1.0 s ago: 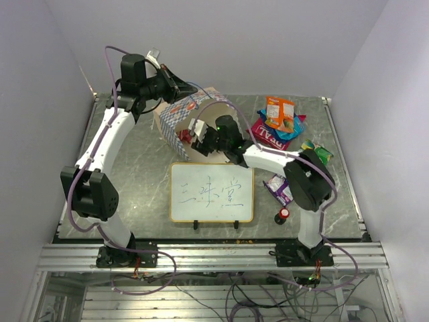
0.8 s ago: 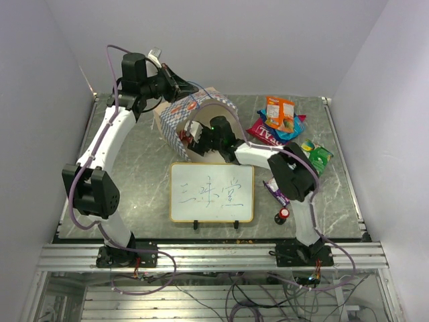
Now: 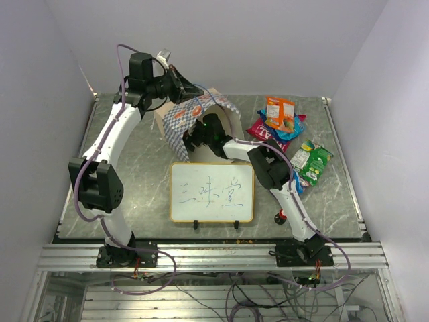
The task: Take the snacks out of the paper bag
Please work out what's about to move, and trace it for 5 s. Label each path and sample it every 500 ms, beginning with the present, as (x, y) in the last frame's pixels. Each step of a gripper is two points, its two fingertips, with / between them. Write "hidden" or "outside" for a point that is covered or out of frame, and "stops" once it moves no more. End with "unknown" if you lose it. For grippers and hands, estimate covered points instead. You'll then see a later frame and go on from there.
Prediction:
blue checkered paper bag: (198, 125) (198, 125) (197, 125) (197, 121) (184, 112) (156, 98) (147, 96) stops
small red snack packet: hidden hidden (200, 133) (240, 117) (267, 111) (275, 118) (277, 119) (278, 122) (280, 127) hidden hidden
robot's left gripper: (204, 92)/(204, 92) (203, 92)/(203, 92) (198, 89)/(198, 89) (197, 81)/(197, 81) (181, 47)/(181, 47) (119, 56)/(119, 56) (97, 75)/(95, 69) (99, 94)/(93, 74) (103, 108)/(99, 88) (118, 141)/(117, 117) (129, 138)/(133, 116)
robot's right gripper: (181, 142)/(187, 129) (185, 134)/(189, 128) (200, 137)/(204, 132) (235, 123)/(241, 118) (280, 117)/(287, 115) (282, 123)/(289, 121) (281, 125)/(288, 123) (282, 126)/(289, 124) (282, 132)/(289, 130) (289, 159)/(295, 159) (306, 163)/(313, 165)

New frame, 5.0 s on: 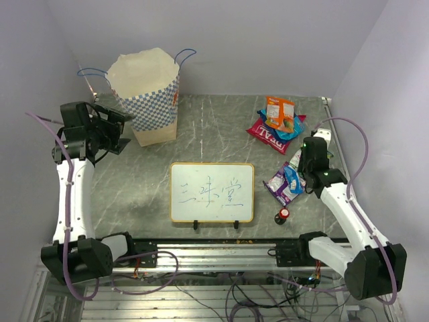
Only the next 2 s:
small red snack packet: hidden (307, 186) (313, 202) (317, 207) (320, 212)
robot's left gripper: (129, 138)/(133, 116) (135, 135)/(142, 115) (133, 131)/(143, 114) (142, 91)/(158, 87) (130, 77)/(154, 81)
robot's right gripper: (306, 163)/(313, 165) (300, 170)/(309, 171) (292, 146)/(317, 151) (266, 124)/(287, 129) (306, 99)/(334, 100)

